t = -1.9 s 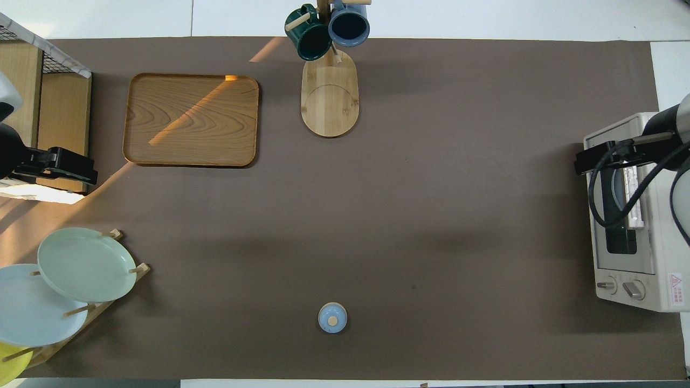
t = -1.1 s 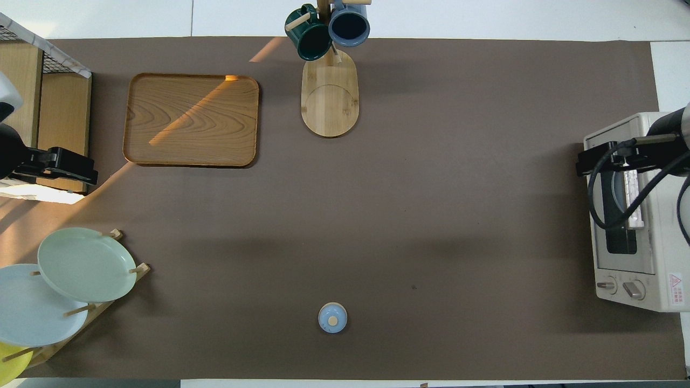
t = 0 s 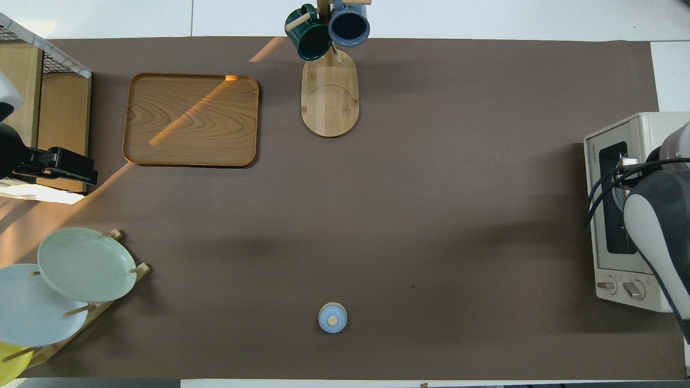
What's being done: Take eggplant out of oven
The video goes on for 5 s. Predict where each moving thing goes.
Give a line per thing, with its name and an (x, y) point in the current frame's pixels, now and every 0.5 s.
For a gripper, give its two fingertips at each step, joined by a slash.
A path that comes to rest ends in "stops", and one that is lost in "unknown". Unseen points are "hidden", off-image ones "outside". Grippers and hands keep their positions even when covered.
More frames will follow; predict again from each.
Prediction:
toaster oven door: (620, 198) (618, 198) (606, 198) (581, 200) (561, 202) stops
light blue plate: (632, 190) (632, 190) hidden hidden (632, 190) (632, 190) (632, 190) hidden (615, 188) (606, 188) (592, 198)
robot's right gripper: (637, 185)/(637, 185) (635, 192)/(634, 192) (611, 192)/(610, 192) (550, 193)/(550, 193) (521, 195)/(520, 195) (518, 193)/(517, 193) (509, 183)/(494, 183) (571, 180)/(538, 180) (583, 187)/(553, 188) (569, 195)/(561, 195) (520, 193)/(519, 193)

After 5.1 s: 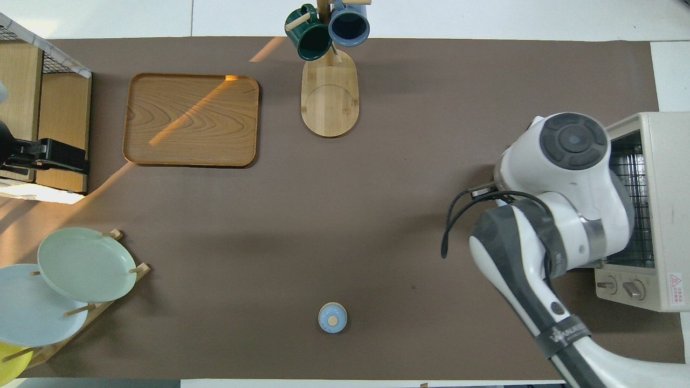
toaster oven door: (558, 203) (558, 203) (558, 203) (558, 203) (558, 203) (558, 203) (558, 203) (558, 203) (559, 203) (571, 201) (593, 199)
light blue plate: (589, 200) (449, 197) (364, 199) (337, 204) stops
dark purple eggplant: hidden (426, 196) (370, 200) (344, 206) stops
robot's left gripper: (82, 166)/(24, 167) (67, 160)/(9, 162) (55, 156)/outside (44, 157)/outside (47, 155)/outside (118, 152)/(66, 149) (252, 148)/(208, 145) (318, 168)/(279, 161) (353, 192)/(317, 183) (362, 202)/(326, 192) (358, 205)/(330, 197)
robot's right gripper: (497, 194)/(496, 194) (406, 205)/(405, 205) (315, 204)/(314, 205) (300, 206)/(298, 206) (342, 177)/(328, 176) (448, 165)/(442, 165) (490, 179)/(489, 179) (502, 189)/(501, 190) (518, 189)/(516, 190) (527, 189)/(525, 190) (582, 182)/(579, 183)

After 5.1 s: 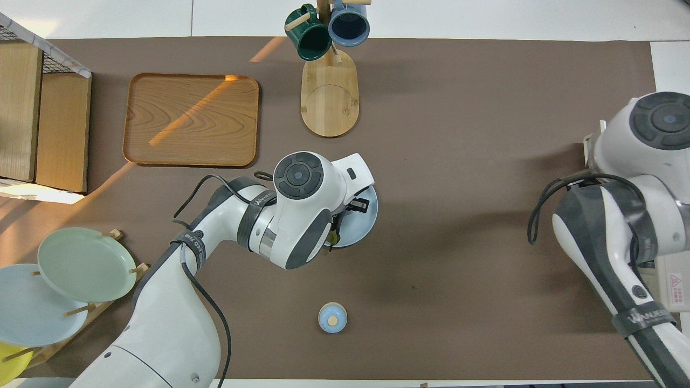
toaster oven door: (598, 198) (620, 198) stops
dark purple eggplant: (343, 207) (337, 200) (295, 166) (229, 135) (188, 119) (181, 115) stops
robot's left gripper: (356, 204)/(331, 197) (343, 193)/(330, 191) (308, 162)/(294, 161) (222, 126)/(208, 128) (183, 105)/(169, 106) (185, 108)/(172, 109) (188, 102)/(151, 103) (137, 106)/(92, 109) (91, 143)/(36, 146) (88, 176)/(32, 179) (92, 179)/(34, 181)
robot's right gripper: (602, 181)/(597, 182) (624, 183)/(617, 184) (637, 199)/(627, 200) (640, 188)/(608, 192) (642, 182)/(588, 189) (637, 175)/(582, 182) stops

